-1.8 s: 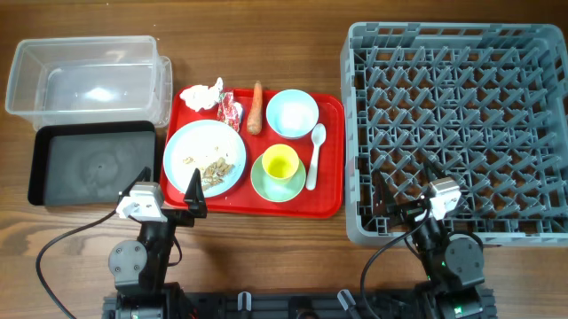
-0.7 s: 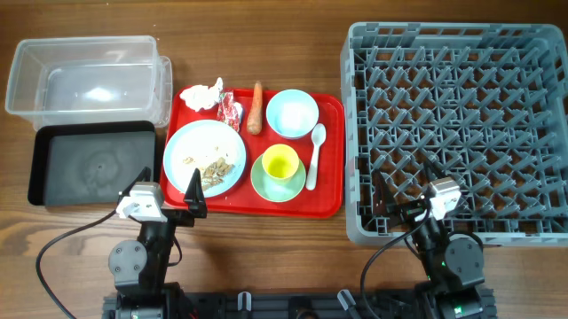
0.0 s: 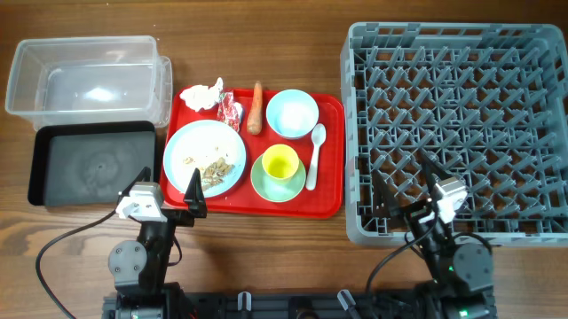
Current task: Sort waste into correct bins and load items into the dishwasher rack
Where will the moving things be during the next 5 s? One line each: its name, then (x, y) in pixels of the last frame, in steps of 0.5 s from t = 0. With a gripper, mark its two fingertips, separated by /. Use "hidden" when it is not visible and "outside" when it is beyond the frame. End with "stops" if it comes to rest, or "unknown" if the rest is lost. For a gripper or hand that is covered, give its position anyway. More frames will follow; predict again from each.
yellow cup: (280, 163) (280, 163) (280, 163) (280, 163) (283, 150) (255, 116) (235, 103) (236, 108) (319, 119) (381, 145) (377, 159)
green bowl: (278, 176) (278, 176) (278, 176) (278, 176) (283, 169) (286, 164) stops
left gripper: (147, 167)/(197, 169) (151, 161)/(200, 166) (192, 132)/(213, 159) (257, 142)/(262, 165) (279, 139)/(280, 158) (237, 110)/(239, 129) (211, 97)/(212, 119) (212, 99)/(212, 123) (221, 89)/(211, 114) (228, 84)/(209, 109) (217, 92)/(200, 116)
right gripper: (374, 170)/(421, 155) (352, 108)/(375, 126) (342, 93)/(359, 122) (341, 92)/(357, 122) (341, 92)/(357, 122) (331, 75)/(325, 108) (289, 75)/(276, 110) (250, 87)/(242, 123) (323, 97)/(315, 134) (374, 129)/(385, 154) (347, 102)/(348, 121)

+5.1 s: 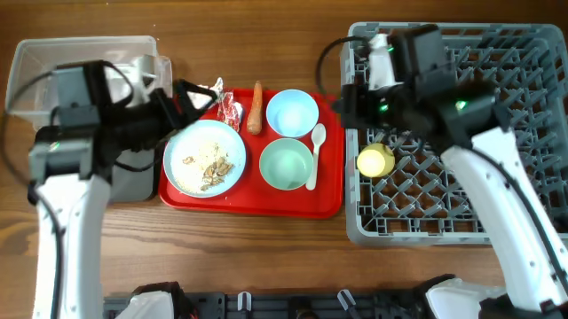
green bowl: (286, 164) (286, 164) (295, 151) hidden (472, 80) (438, 87) (417, 97) stops
light blue bowl: (292, 113) (292, 113) (293, 110) (294, 110) (294, 110) (294, 110) (294, 110) (289, 121) (400, 103) (541, 78) (523, 85)
left gripper: (215, 93)/(197, 117) (110, 109)/(138, 144) (111, 101)/(141, 138) (111, 99)/(141, 136) (112, 101)/(143, 139) stops
right gripper: (341, 92)/(337, 112) (304, 156)/(316, 157) (312, 146)/(323, 147) (411, 107)/(421, 111) (448, 82)/(457, 87) (415, 86)/(424, 92) (333, 91)/(336, 110) (306, 114)/(315, 119) (402, 100)/(412, 102) (524, 74)/(532, 80) (491, 78)/(499, 87)

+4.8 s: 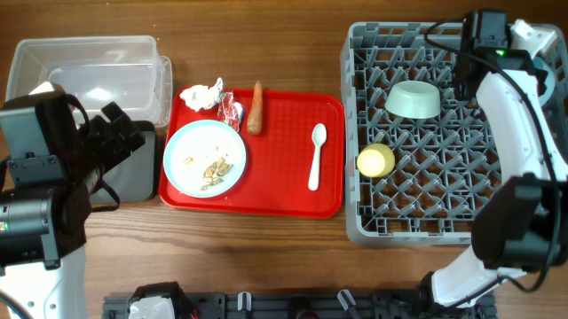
light blue bowl: (532, 82) (504, 91) (475, 101) (465, 104) (465, 104) (465, 104) (465, 104) (465, 104) hidden hidden hidden
white spoon: (317, 156) (317, 156) (317, 156) (317, 156) (317, 153) (334, 119) (360, 105) (358, 96) stops
carrot: (256, 110) (256, 110) (256, 110) (256, 110) (256, 110) (256, 110) (256, 110) (258, 110) (265, 109) (272, 108) (273, 108)
left gripper: (113, 103)/(144, 140) (113, 104)/(144, 141) (113, 104)/(145, 142) (114, 105)/(145, 142) (114, 105)/(145, 142) (114, 105)/(145, 142) (114, 105)/(145, 142) (114, 103)/(145, 140) (117, 97)/(147, 134) (120, 90)/(150, 128) (121, 90)/(150, 127)
right gripper: (515, 78)/(524, 83) (443, 78)/(450, 93) (372, 78)/(376, 103) (331, 107)/(340, 124) (308, 146)/(325, 146) (330, 109)/(338, 109) (327, 97)/(337, 97) (257, 110)/(273, 117) (296, 91)/(309, 119) (336, 72)/(345, 120) (376, 106)/(392, 139)

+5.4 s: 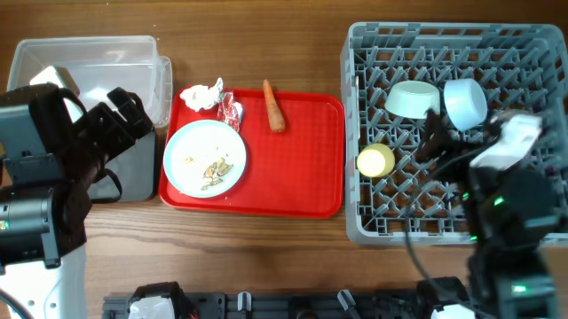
carrot: (273, 108) (273, 108) (273, 108) (273, 108) hidden hidden (92, 175) (113, 182) (122, 183) stops
left gripper: (121, 90)/(150, 127) (122, 89)/(151, 126) (122, 89)/(151, 126) (210, 76)/(223, 105) (260, 107)/(280, 112) (255, 107)/(271, 108) (134, 153)/(136, 166) (124, 127)/(134, 148) (186, 107)/(206, 116) (224, 112)/(245, 112) (226, 111)/(245, 111)
right gripper: (430, 111)/(491, 121) (409, 157)/(455, 159) stops

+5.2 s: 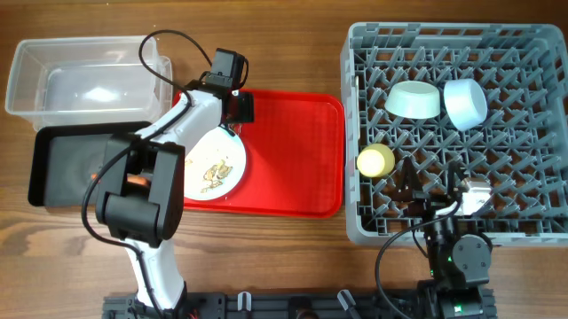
red foil wrapper: (232, 114) (240, 123) (204, 73) (123, 101) stops
crumpled white napkin: hidden (200, 95) (200, 95) (200, 95) (200, 95) hidden hidden (97, 92) stops
light blue plate: (205, 161) (207, 163) (209, 164) (209, 164) (209, 164) (209, 164) (209, 164) (209, 164) (209, 164) (210, 163) (211, 150)
left gripper: (226, 110)/(246, 110) (235, 113)/(245, 113) (196, 60)/(204, 64) (102, 42)/(123, 65) (183, 88)/(203, 92) (172, 62)/(184, 63) (149, 62)/(162, 82) (213, 132)/(230, 143) (246, 167)/(264, 170) (245, 164)/(258, 166) (248, 147)/(257, 149)

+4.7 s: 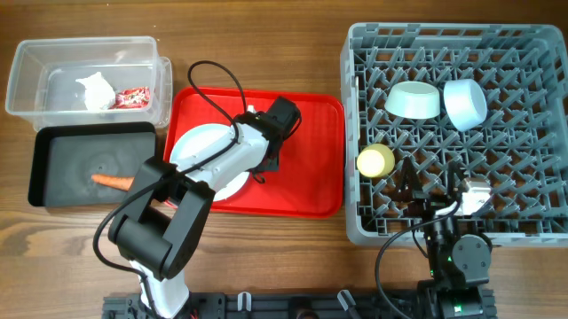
light blue plate: (210, 163) (207, 146) (185, 146) (149, 157) (123, 155) (97, 152) (77, 152) (187, 94) (359, 39) (367, 88) (382, 96)
rice and nut shell scraps: hidden hidden (180, 161) (143, 172) (118, 174) (103, 176) stops
left gripper: (246, 162)/(255, 164) (245, 144)/(254, 146) (220, 134)/(228, 137) (168, 126)/(173, 132) (129, 127)/(129, 136) (91, 133)/(90, 140) (59, 143)/(64, 150) (177, 96)/(176, 104) (362, 33)/(359, 41) (371, 41)/(369, 50) (318, 58)/(300, 80)

